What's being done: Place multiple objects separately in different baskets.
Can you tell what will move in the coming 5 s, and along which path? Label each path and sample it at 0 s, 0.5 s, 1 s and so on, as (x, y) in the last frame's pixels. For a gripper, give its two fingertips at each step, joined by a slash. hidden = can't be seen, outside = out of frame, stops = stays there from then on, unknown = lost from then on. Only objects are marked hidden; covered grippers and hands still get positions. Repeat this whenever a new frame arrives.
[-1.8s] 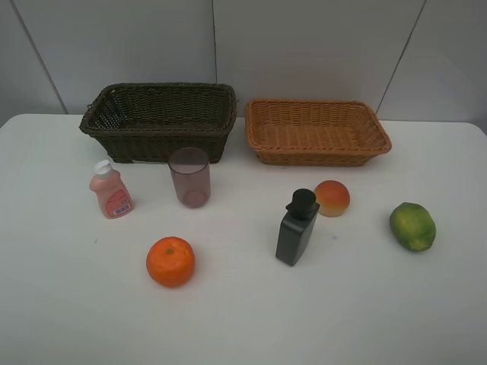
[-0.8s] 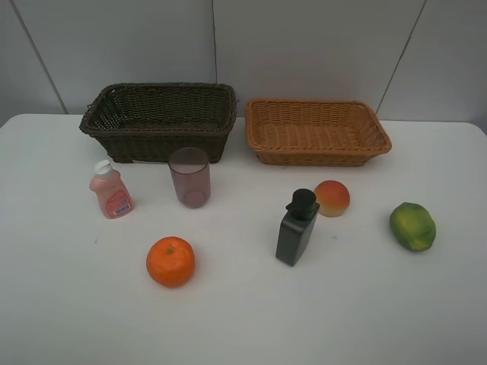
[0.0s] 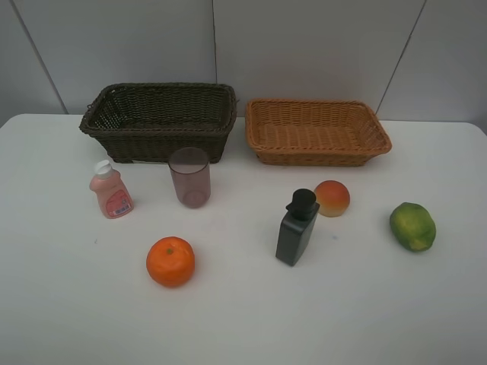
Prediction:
green mango: (412, 227) (412, 227) (412, 227) (412, 227) (412, 227) (413, 227) (415, 228) (417, 230) (409, 211) (389, 165) (367, 122)
right gripper: outside outside (434, 191)/(485, 193) (414, 204)/(467, 204) (394, 217)/(448, 216) (382, 231)/(437, 228) (385, 240)/(436, 235) (392, 240)/(436, 233) (384, 221)/(427, 214) (364, 175)/(406, 168) (343, 132)/(383, 124)

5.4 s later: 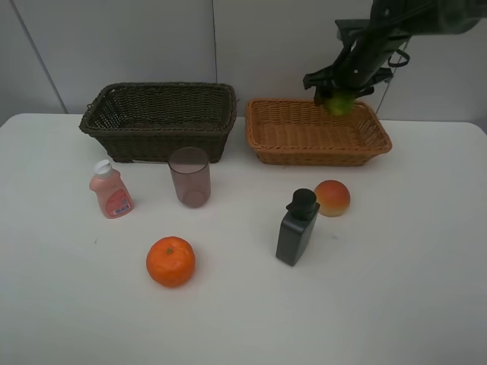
green mango: (339, 100) (322, 126) (313, 127) (291, 123) (280, 123) (277, 124) stops
right gripper: (317, 106)/(352, 101) (306, 126)/(342, 123) (314, 115)/(359, 116) (327, 141)/(380, 145) (315, 165)/(369, 170) (306, 174)/(359, 179) (304, 191)/(356, 195) (304, 197)/(354, 201) (311, 200)/(350, 204) (314, 200)/(348, 204) (316, 195)/(354, 196)

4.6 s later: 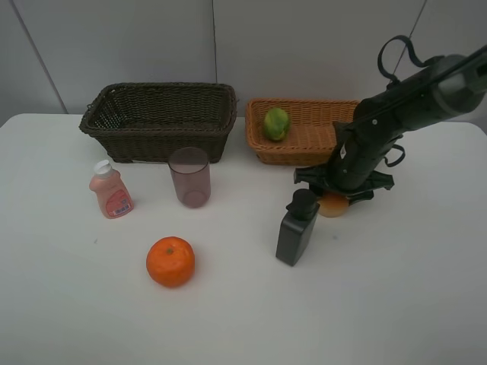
red-orange peach: (332, 198) (338, 188) (336, 160) (334, 131) (330, 125) (322, 127) (326, 132) (327, 134) hidden hidden hidden
right gripper: (314, 200)/(348, 204) (317, 192)/(355, 192) (316, 165)/(353, 163) (315, 137)/(351, 134) (311, 131)/(344, 126) (303, 133)/(345, 129) (303, 122)/(354, 125) (289, 134)/(350, 148) (278, 166)/(341, 184) (268, 198)/(331, 219) (268, 216)/(322, 236)

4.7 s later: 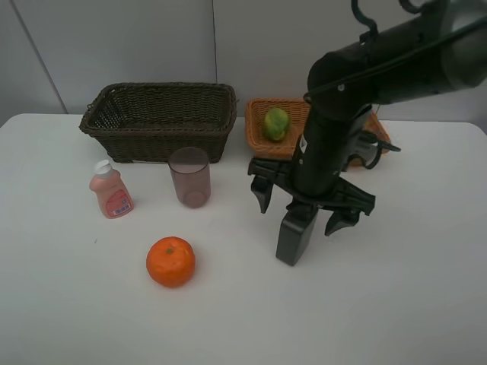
black bottle: (298, 228) (297, 229) (296, 230) (289, 219) (262, 166) (240, 133) (222, 112) (210, 104) (209, 116) stops
right gripper: (263, 212)/(326, 235) (272, 220)/(319, 236) (280, 227)/(312, 238) (273, 219)/(303, 224) (248, 165)/(278, 161) (228, 134)/(254, 130) (210, 116)/(232, 115) (198, 109)/(217, 110) (197, 118)/(218, 119) (197, 105)/(236, 104) (238, 116)/(283, 103)

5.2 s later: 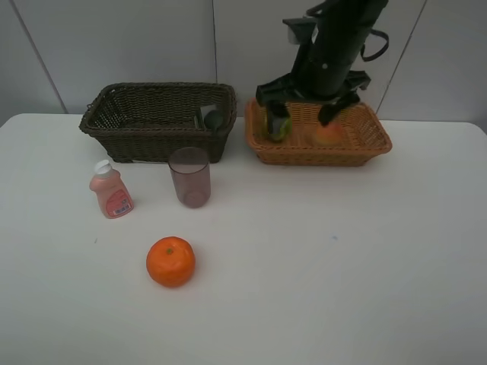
right gripper: (275, 135)/(323, 125) (421, 132)/(481, 133) outside outside outside outside outside outside outside outside outside

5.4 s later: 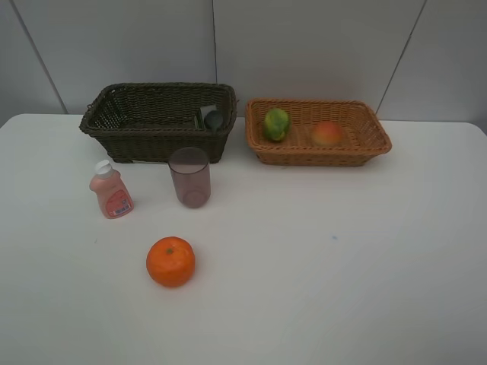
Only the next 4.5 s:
left gripper: outside (90, 167)/(64, 137) (183, 157)/(146, 129) (205, 176)/(167, 147) (220, 190)/(181, 161) (222, 202)/(182, 171) (218, 210)/(180, 179) (211, 209)/(182, 184) (205, 205)/(185, 188) (205, 205)/(185, 188)

